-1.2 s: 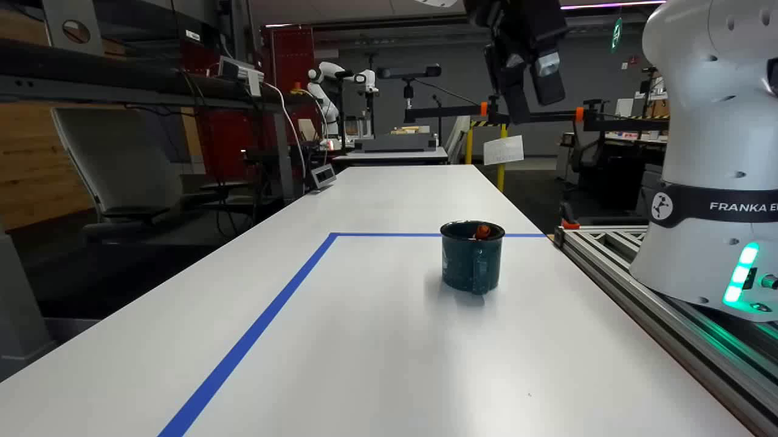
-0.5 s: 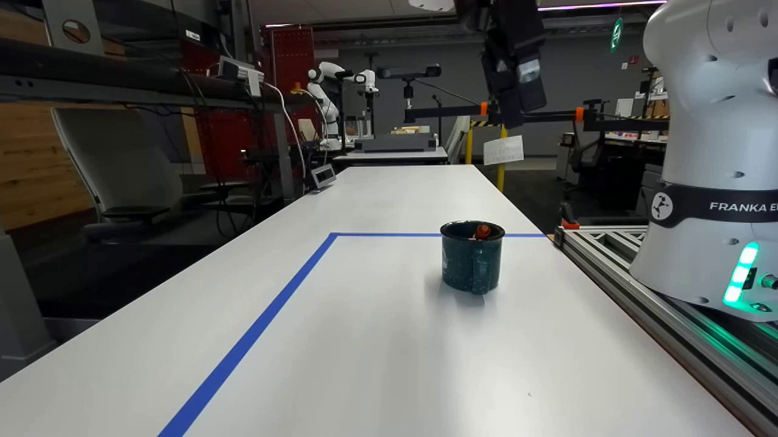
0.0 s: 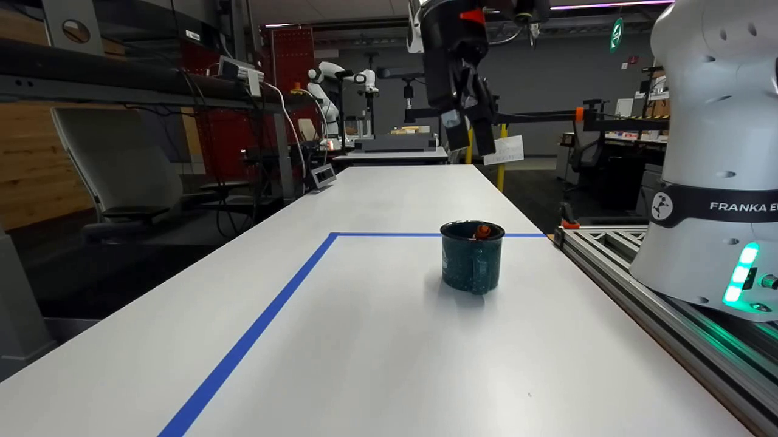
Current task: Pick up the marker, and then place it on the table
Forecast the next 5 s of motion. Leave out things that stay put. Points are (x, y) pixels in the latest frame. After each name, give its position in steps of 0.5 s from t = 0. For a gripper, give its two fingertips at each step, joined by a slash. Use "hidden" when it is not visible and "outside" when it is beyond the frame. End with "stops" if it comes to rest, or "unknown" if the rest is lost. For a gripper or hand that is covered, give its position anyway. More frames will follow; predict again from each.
red-capped marker: (473, 248) (473, 248) (473, 248) (473, 248) (473, 248) (473, 248) (473, 248) (473, 248) (473, 248) (468, 240) (463, 232)
gripper: (486, 156)/(462, 151) (468, 175)/(422, 172) (458, 192)/(405, 192) (462, 206)/(419, 209) (484, 203)/(444, 212) (484, 205)/(452, 212) (488, 216)/(457, 224) (488, 232)/(459, 240) (490, 240)/(463, 248) (479, 248)/(469, 251) (472, 236)/(462, 238)

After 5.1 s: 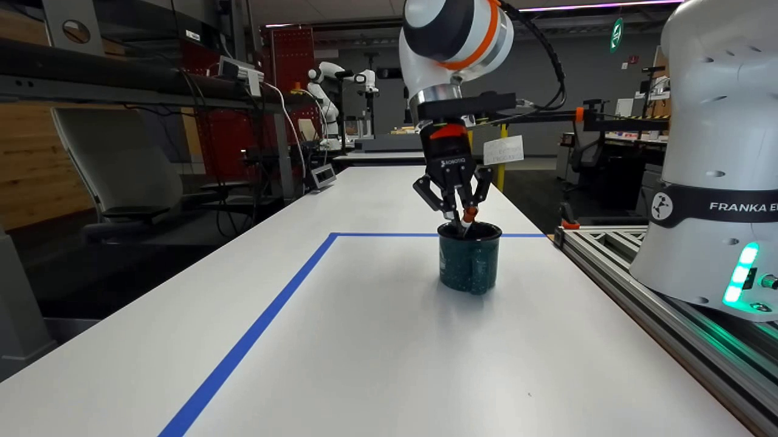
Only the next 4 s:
red-capped marker: (462, 231) (432, 184) (395, 188) (394, 219) (404, 255) (399, 279) (384, 286) stops
gripper: (471, 231)/(461, 233) (446, 188)/(434, 188) (396, 189)/(384, 187) (396, 234)/(385, 233) (408, 263)/(397, 263) (414, 270)/(385, 270) (412, 246)/(358, 244) (422, 189)/(376, 190) (435, 142)/(405, 141)

